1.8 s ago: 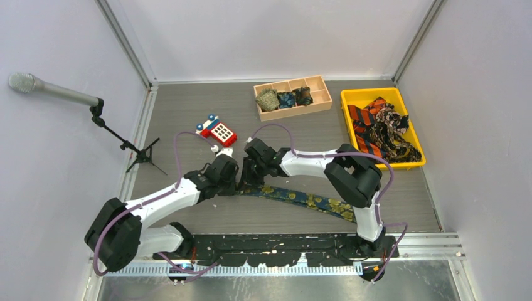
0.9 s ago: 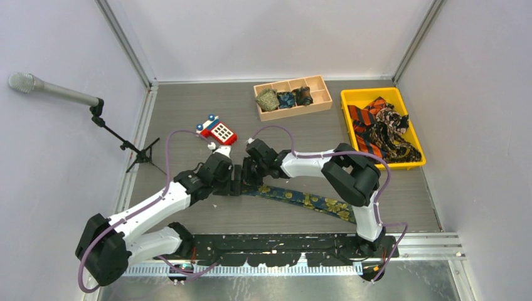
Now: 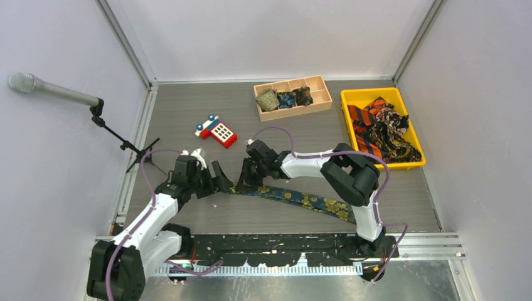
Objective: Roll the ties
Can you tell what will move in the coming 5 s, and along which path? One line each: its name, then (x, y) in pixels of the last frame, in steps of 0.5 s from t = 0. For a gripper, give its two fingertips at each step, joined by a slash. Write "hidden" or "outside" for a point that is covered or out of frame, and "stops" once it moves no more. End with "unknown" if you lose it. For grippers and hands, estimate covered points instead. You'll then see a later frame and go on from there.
robot's left gripper: (215, 190)/(231, 184) (218, 190)/(229, 182) (222, 187)/(230, 182) (224, 187)/(229, 183) (225, 186)/(228, 184) (224, 186)/(227, 184) (224, 187)/(227, 184) (222, 186)/(225, 184) (220, 184)/(223, 182) (218, 180)/(222, 178) (222, 179)/(226, 178)
robot's right gripper: (237, 190)/(238, 190) (237, 190)/(238, 190) (237, 190)/(238, 190) (237, 190)/(238, 190) (237, 189)/(239, 189) (239, 189)/(241, 190) (238, 188)/(240, 188) (235, 186)/(236, 187) (231, 185)/(232, 186) (226, 183)/(227, 184) (226, 183)/(227, 183)

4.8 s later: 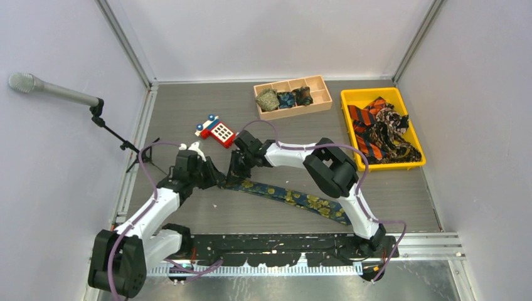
blue and gold floral tie: (297, 199) (299, 199) (302, 201) (306, 202) stops
robot's left gripper: (220, 179)/(224, 178) (224, 178)/(228, 177) (228, 178)/(233, 177) (231, 178)/(236, 177) (232, 179)/(241, 178) (236, 181)/(246, 181) (242, 184)/(247, 184) (244, 184)/(245, 184) (244, 184)/(245, 184) (244, 184)/(245, 184) (240, 177)/(243, 176)
robot's right gripper: (225, 183)/(226, 184) (227, 182)/(228, 182) (234, 184)/(236, 184) (247, 185)/(249, 186) (249, 187)/(251, 188) (249, 188)/(250, 188) (249, 187)/(250, 188) (250, 187)/(251, 187) (250, 181)/(252, 182) stops

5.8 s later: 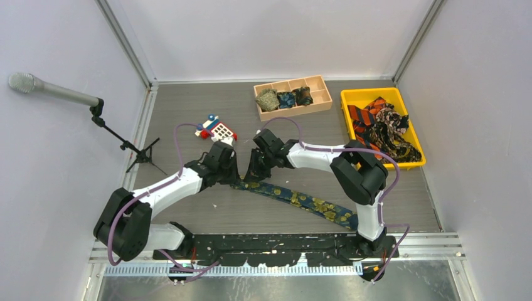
blue and gold floral tie: (304, 201) (304, 201) (302, 201) (301, 200) (301, 200) (301, 200) (301, 200) (301, 200) (299, 200) (297, 200) (293, 198)
robot's left gripper: (237, 178)/(239, 178) (236, 178)/(240, 178) (221, 178)/(240, 178) (215, 185)/(232, 181) (224, 181)/(236, 177) (227, 183)/(237, 178) (230, 184)/(238, 180) (232, 183)/(236, 181) (230, 183)/(234, 181) (227, 184)/(231, 182) (222, 182)/(227, 181)
robot's right gripper: (245, 181)/(247, 181) (244, 182)/(246, 183) (242, 183)/(244, 183) (242, 183)/(243, 184) (242, 183)/(243, 184) (242, 183)/(243, 184) (242, 184)/(243, 184) (242, 183)/(243, 184) (243, 186)/(244, 186) (236, 184)/(238, 185) (232, 183)/(234, 184)

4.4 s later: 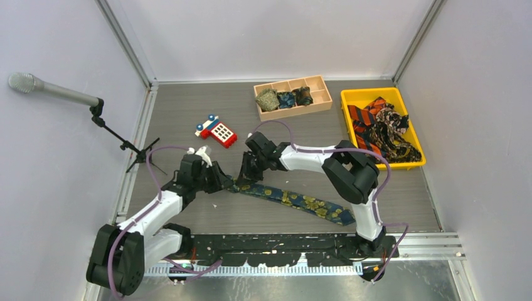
robot's left gripper: (227, 184)/(232, 182) (222, 183)/(227, 181) (221, 181)/(226, 180) (220, 179)/(226, 178) (220, 178)/(225, 177) (222, 176)/(228, 176) (224, 176)/(230, 176) (225, 175)/(231, 176) (226, 174)/(233, 175) (230, 175)/(236, 176) (236, 177)/(242, 178)
robot's right gripper: (237, 184)/(238, 185) (232, 183)/(234, 184) (234, 186)/(236, 186) (232, 185)/(234, 186) (229, 184)/(231, 184) (230, 183)/(232, 183) (241, 185)/(242, 185) (246, 182)/(247, 182) (247, 184)/(249, 184) (249, 184)/(250, 184) (254, 186)/(255, 187)

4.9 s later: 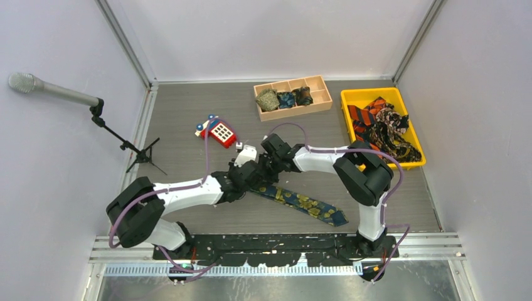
robot's left gripper: (235, 176)/(241, 178) (238, 178)/(243, 179) (240, 181)/(250, 184) (240, 183)/(253, 189) (242, 184)/(254, 191) (246, 185)/(253, 189) (249, 184)/(254, 186) (251, 185)/(253, 186) (250, 185)/(252, 185) (248, 184)/(251, 185) (245, 187)/(248, 187)
robot's right gripper: (253, 186)/(254, 186) (254, 187)/(256, 187) (254, 187)/(256, 187) (257, 185)/(258, 186) (257, 182)/(259, 182) (258, 179)/(260, 180) (260, 174)/(261, 174) (255, 175)/(257, 176) (251, 181)/(253, 182) stops

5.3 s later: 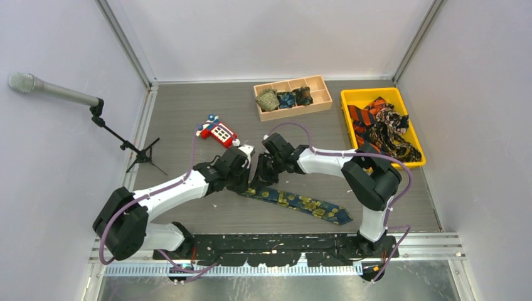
blue and gold floral tie: (302, 203) (301, 203) (299, 203) (295, 203) (293, 203) (293, 203) (292, 202) (289, 201) stops
robot's left gripper: (245, 187)/(248, 187) (244, 186)/(248, 187) (227, 179)/(246, 183) (225, 190)/(242, 188) (231, 190)/(243, 187) (231, 190)/(241, 187) (230, 190)/(240, 188) (227, 191)/(241, 188) (225, 192)/(240, 188) stops

